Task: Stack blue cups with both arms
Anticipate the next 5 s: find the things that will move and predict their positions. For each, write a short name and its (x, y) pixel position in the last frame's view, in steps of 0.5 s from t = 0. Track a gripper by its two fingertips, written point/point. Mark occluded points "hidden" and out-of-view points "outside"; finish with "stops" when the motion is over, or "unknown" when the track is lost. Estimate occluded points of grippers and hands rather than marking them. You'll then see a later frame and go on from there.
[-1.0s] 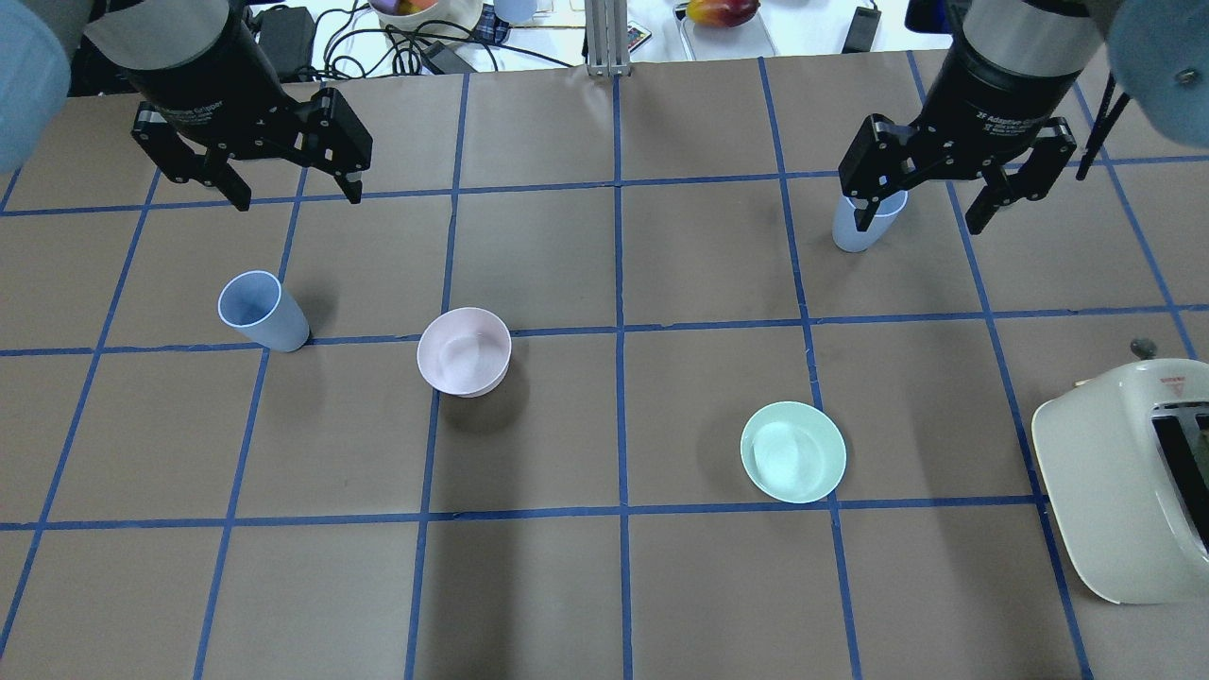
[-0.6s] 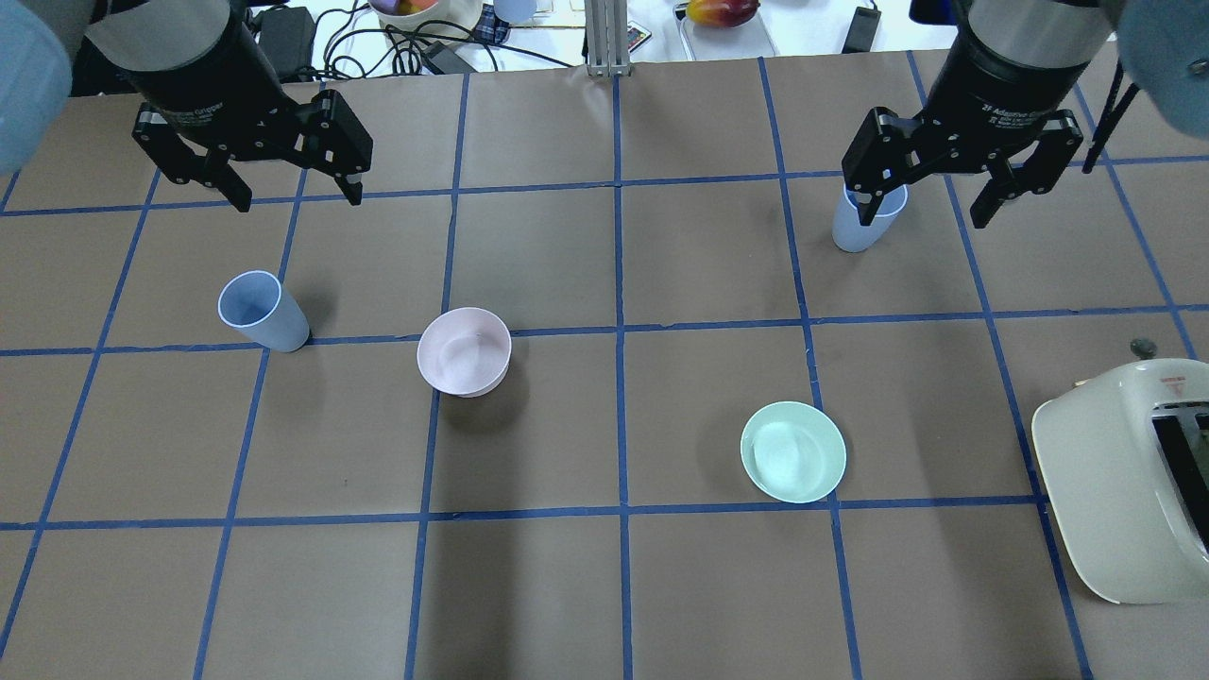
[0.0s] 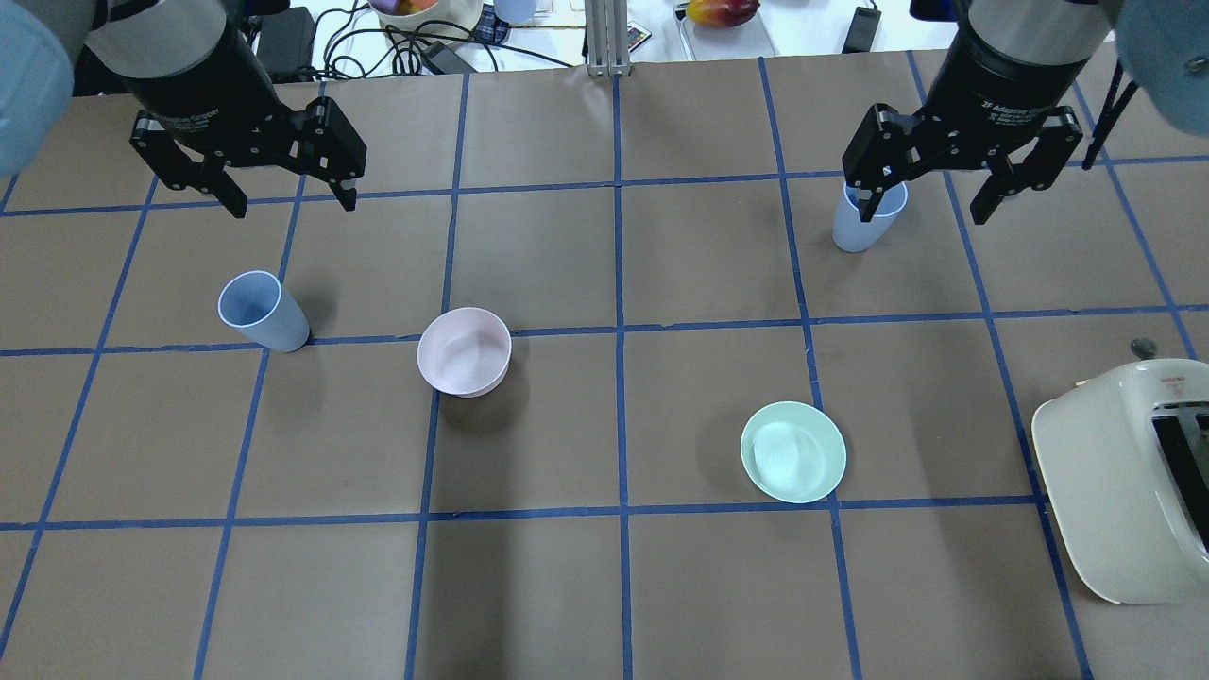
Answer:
blue cup: (265, 312) (265, 312) (265, 312) (267, 314) (301, 273) (405, 208) (521, 202) (566, 219) (604, 232) stops
blue cup: (867, 210) (867, 210) (867, 210) (867, 210) (867, 210) (867, 210) (869, 200) (874, 179) (858, 159) (729, 136) (630, 166)
robot's left gripper: (249, 212)/(348, 204) (250, 257)/(330, 248) (261, 300)/(328, 290) (291, 314)/(313, 311) (294, 280)/(298, 280) (417, 183)/(420, 182) (601, 198)/(605, 197) (615, 232)/(624, 229) (571, 188)/(632, 171) (451, 168)/(536, 144) (349, 230)/(443, 219)
robot's right gripper: (865, 216)/(967, 219) (868, 202)/(968, 206) (872, 165)/(959, 168) (891, 163)/(966, 161) (887, 182)/(957, 184) (881, 201)/(942, 203) (891, 211)/(923, 212) (909, 201)/(913, 202) (900, 153)/(903, 153) (765, 136)/(769, 137) (646, 174)/(650, 175)

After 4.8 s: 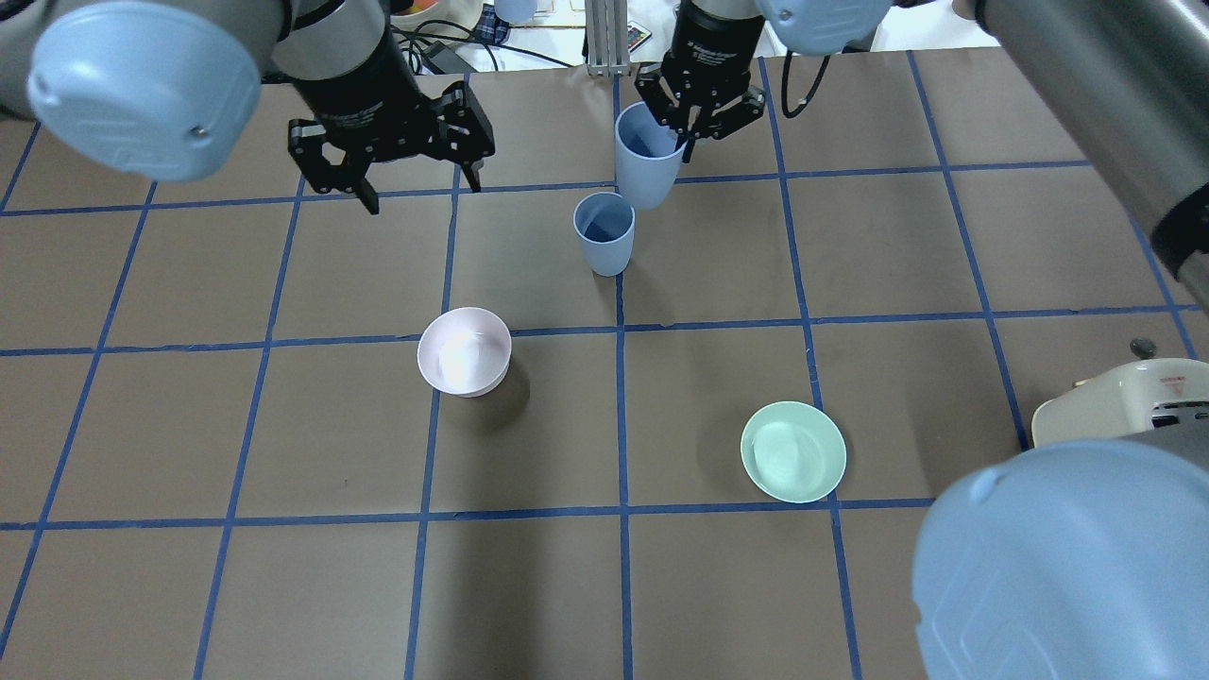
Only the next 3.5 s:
blue cup: (648, 155) (606, 181) (600, 192) (602, 204) stops
robot's left gripper: (380, 207)/(471, 187) (319, 230)/(412, 226) (318, 199)/(408, 193) stops
robot's right gripper: (680, 158)/(684, 159) (631, 187)/(635, 188) (630, 193)/(633, 194) (631, 198)/(635, 199) (614, 184)/(653, 194) (644, 149)/(720, 164) (757, 150)/(843, 156) (809, 207)/(905, 214)

